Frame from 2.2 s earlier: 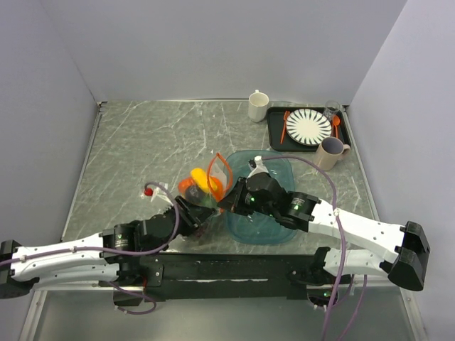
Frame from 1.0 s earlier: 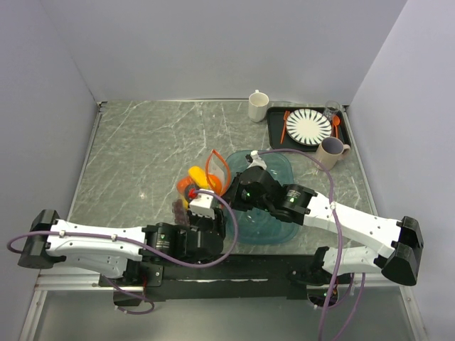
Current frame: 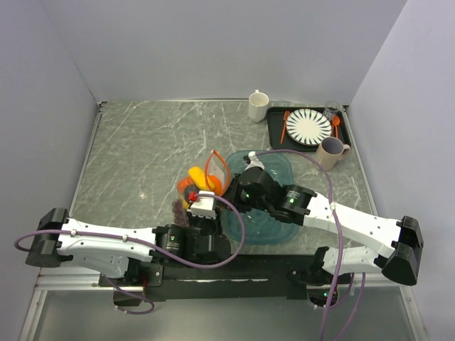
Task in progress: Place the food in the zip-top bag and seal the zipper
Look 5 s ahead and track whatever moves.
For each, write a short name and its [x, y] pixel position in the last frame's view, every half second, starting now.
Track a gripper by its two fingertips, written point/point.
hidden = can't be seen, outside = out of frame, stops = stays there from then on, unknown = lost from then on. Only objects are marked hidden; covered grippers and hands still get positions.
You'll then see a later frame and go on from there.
robot's left gripper: [210, 210]/[219, 211] [211, 207]/[211, 207] [210, 208]/[210, 208] [212, 213]/[212, 213] [214, 221]/[214, 221] [207, 225]/[209, 225] [184, 220]/[202, 213] [195, 223]/[214, 217] [204, 229]/[219, 221] stops
robot's right gripper: [218, 202]/[219, 203] [215, 201]/[216, 201] [210, 199]/[211, 199] [213, 200]/[214, 201] [217, 193]/[218, 194] [216, 187]/[217, 188] [223, 202]/[224, 202] [234, 212]/[243, 215] [242, 202]/[252, 205] [225, 182]/[248, 185] [218, 182]/[239, 186]

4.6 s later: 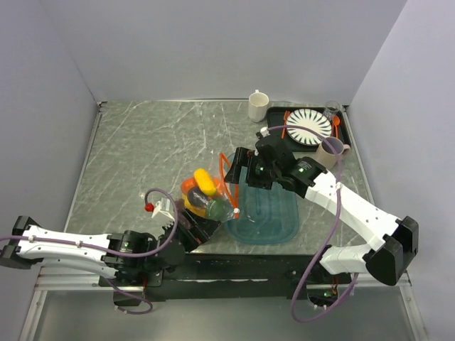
clear zip-top bag of toy food with orange zipper: [208, 192] [208, 192] [208, 192] [208, 195] [196, 172] [184, 159] [202, 192] [205, 190] stops
robot's left gripper: [205, 231]/[219, 221] [204, 230]/[218, 221] [207, 231]/[221, 221] [208, 232]/[222, 222] [197, 228]/[205, 216] [191, 226]/[200, 214] [196, 225]/[204, 213] [211, 231]/[217, 218] [216, 225]/[218, 211] [222, 220]/[224, 206] [225, 215]/[226, 211]
robot's right gripper: [225, 180]/[247, 184] [217, 184]/[237, 188] [213, 184]/[233, 190] [224, 192]/[224, 192] [197, 160]/[197, 160] [182, 154]/[182, 154] [220, 191]/[220, 191] [223, 188]/[223, 188] stops

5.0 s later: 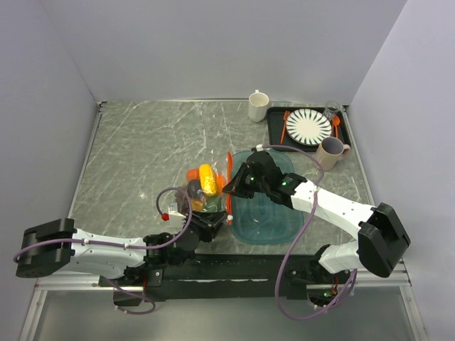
robot's right gripper: [224, 190]/[224, 190] [224, 191]/[224, 191] [228, 187]/[242, 193] [227, 208]/[236, 211] [223, 215]/[230, 217] [222, 216]/[226, 218] [222, 217]/[226, 218] [224, 218]/[224, 218] [225, 218]/[225, 218] [227, 215]/[227, 215] [229, 214]/[229, 214]

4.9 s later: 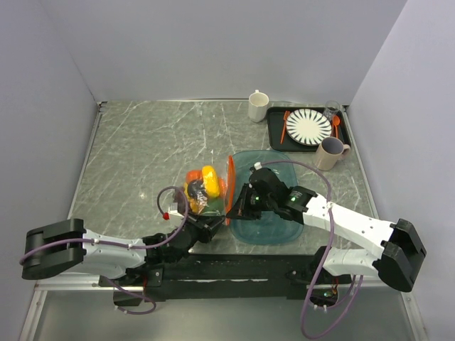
robot's left gripper: [225, 217]/[225, 217] [225, 215]/[225, 215] [226, 217]/[226, 217] [226, 219]/[226, 219] [224, 219]/[224, 219] [222, 222]/[222, 222] [222, 223]/[222, 223] [222, 224]/[222, 223] [226, 224]/[231, 213] [218, 223]/[229, 213] [200, 217]/[213, 207]
robot's right gripper: [229, 215]/[229, 215] [229, 212]/[229, 212] [231, 211]/[231, 211] [232, 200]/[232, 200] [234, 189]/[234, 189] [235, 174]/[235, 174] [236, 162]/[236, 162] [233, 156]/[236, 157] [245, 135]/[258, 143] [258, 152]/[273, 159] [243, 174]/[259, 179]

